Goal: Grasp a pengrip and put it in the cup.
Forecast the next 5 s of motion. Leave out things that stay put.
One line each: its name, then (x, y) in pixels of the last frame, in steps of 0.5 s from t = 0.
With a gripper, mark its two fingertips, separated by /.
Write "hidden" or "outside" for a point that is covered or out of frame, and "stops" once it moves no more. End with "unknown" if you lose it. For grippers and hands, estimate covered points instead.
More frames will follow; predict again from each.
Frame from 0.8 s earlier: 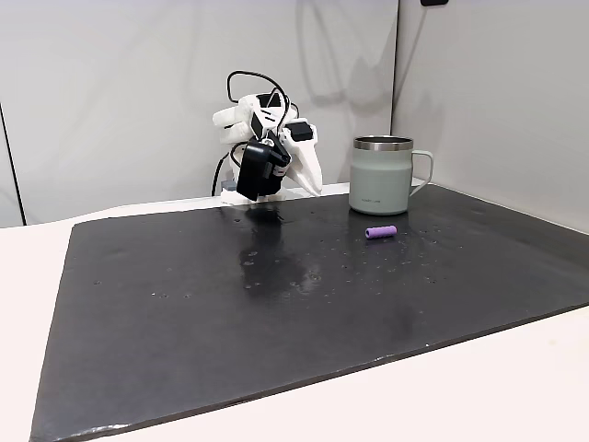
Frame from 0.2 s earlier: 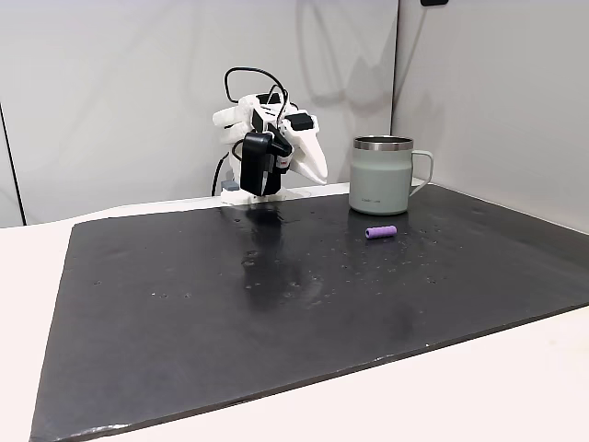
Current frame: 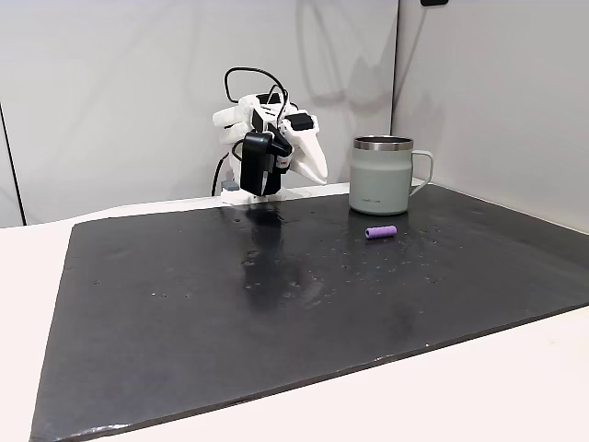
purple pen grip: (381, 232) (381, 232) (381, 232) (381, 232) (381, 232) (381, 232) (381, 232) (373, 214) (374, 174) (378, 127) hidden
white robot gripper: (326, 181)/(323, 184) (329, 159)/(326, 161) (343, 153)/(336, 157) (360, 174)/(350, 174) (384, 209)/(370, 201) (385, 233)/(370, 220) (387, 240)/(376, 231) (377, 220)/(370, 213) (378, 177)/(371, 173) (382, 129)/(374, 127) (395, 108)/(377, 112)

